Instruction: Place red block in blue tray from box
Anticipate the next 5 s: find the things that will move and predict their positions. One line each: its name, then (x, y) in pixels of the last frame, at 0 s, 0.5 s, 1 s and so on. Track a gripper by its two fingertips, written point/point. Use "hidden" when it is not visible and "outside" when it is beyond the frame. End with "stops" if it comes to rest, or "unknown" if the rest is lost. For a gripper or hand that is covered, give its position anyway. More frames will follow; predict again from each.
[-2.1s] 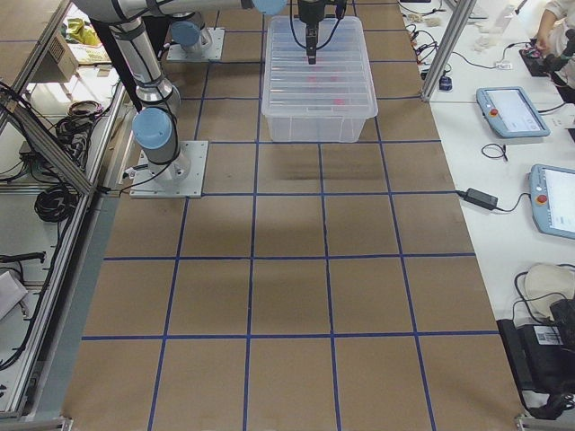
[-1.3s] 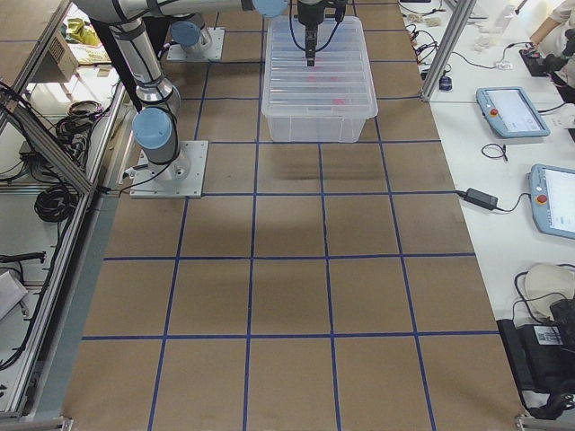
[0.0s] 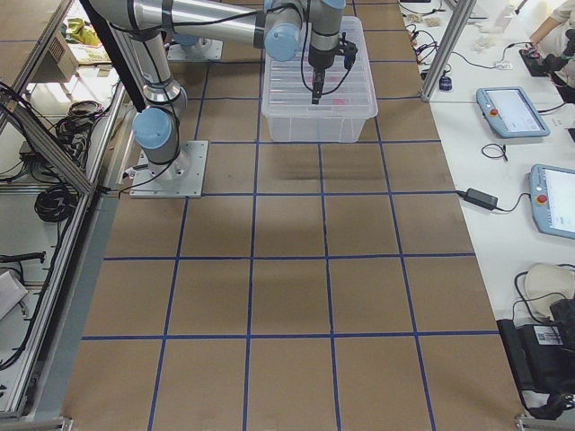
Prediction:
clear plastic box lid: (318, 64) (318, 64) (318, 64) (318, 66) (319, 72) (319, 78) (319, 87) (320, 94) (319, 98) stops
robot's left gripper: outside outside outside outside outside outside outside outside/(312, 2) (313, 3)/(316, 14) (314, 24)/(317, 34) (313, 38)/(315, 47)
robot's right gripper: (317, 84)/(315, 102) (316, 108)/(315, 127) (315, 112)/(315, 131) (315, 117)/(315, 135) (316, 122)/(317, 140) (317, 131)/(318, 151) (317, 142)/(319, 163) (316, 154)/(318, 175) (315, 160)/(317, 182) (319, 158)/(321, 180) (325, 149)/(328, 171)

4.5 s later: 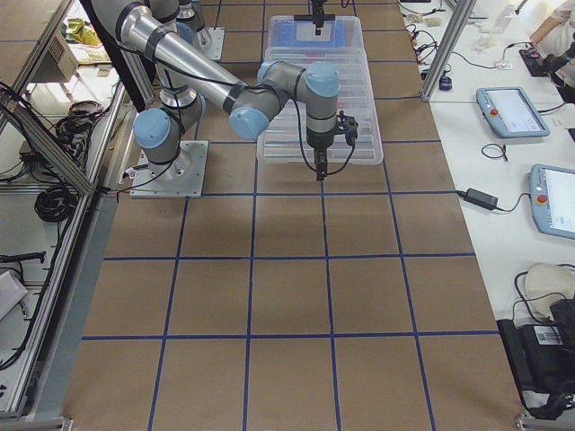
robot's left gripper: (314, 24)/(317, 33) (313, 38)/(315, 47) (313, 49)/(316, 58) (314, 56)/(317, 65) (312, 59)/(315, 68) (312, 64)/(313, 67) (317, 54)/(318, 58) (319, 29)/(321, 32) outside/(324, 2) outside (315, 9)/(315, 12)
robot's right gripper: (318, 158)/(321, 180) (325, 149)/(328, 171) (319, 117)/(321, 140) (316, 81)/(314, 103) (315, 53)/(311, 72) (313, 49)/(309, 67) stops

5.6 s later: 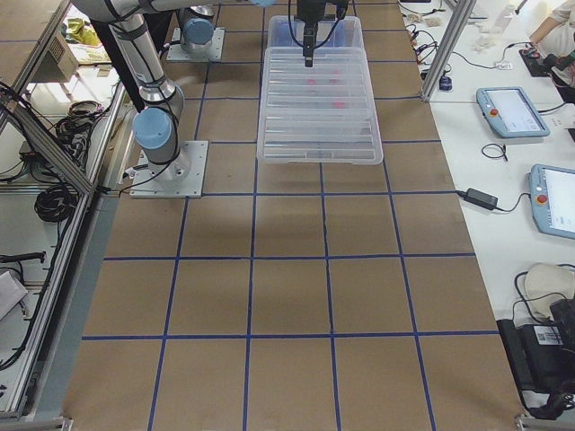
robot's left gripper: (311, 24)/(311, 26) (311, 22)/(311, 28) (319, 0)/(319, 9) outside outside outside stops
robot's right gripper: (312, 49)/(309, 66) (312, 51)/(309, 67) (311, 51)/(308, 67) (311, 50)/(308, 67) (311, 50)/(307, 67) (311, 50)/(307, 67) (313, 55)/(310, 72) (319, 98)/(319, 119) (322, 153)/(325, 176) (317, 169)/(320, 193) (314, 170)/(316, 194)

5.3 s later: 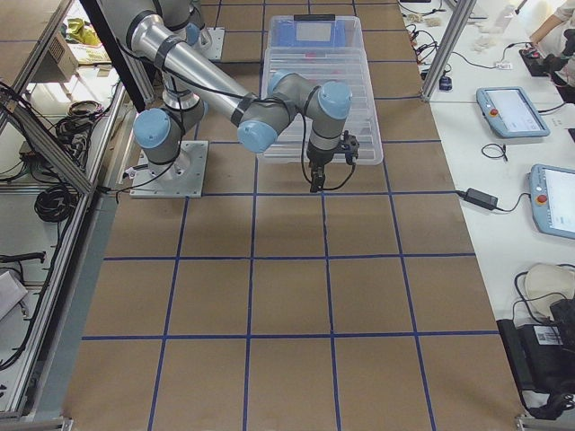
clear plastic box lid: (319, 102) (319, 96) (320, 90) (320, 83) (319, 78) (319, 73) (319, 69) stops
robot's right gripper: (312, 168)/(314, 192) (313, 163)/(315, 186) (315, 154)/(316, 176) (317, 146)/(317, 167) (316, 140)/(316, 160) (315, 131)/(315, 151) (314, 129)/(313, 149) (314, 125)/(313, 144) (317, 123)/(316, 143) (325, 104)/(325, 124) (316, 66)/(313, 84)

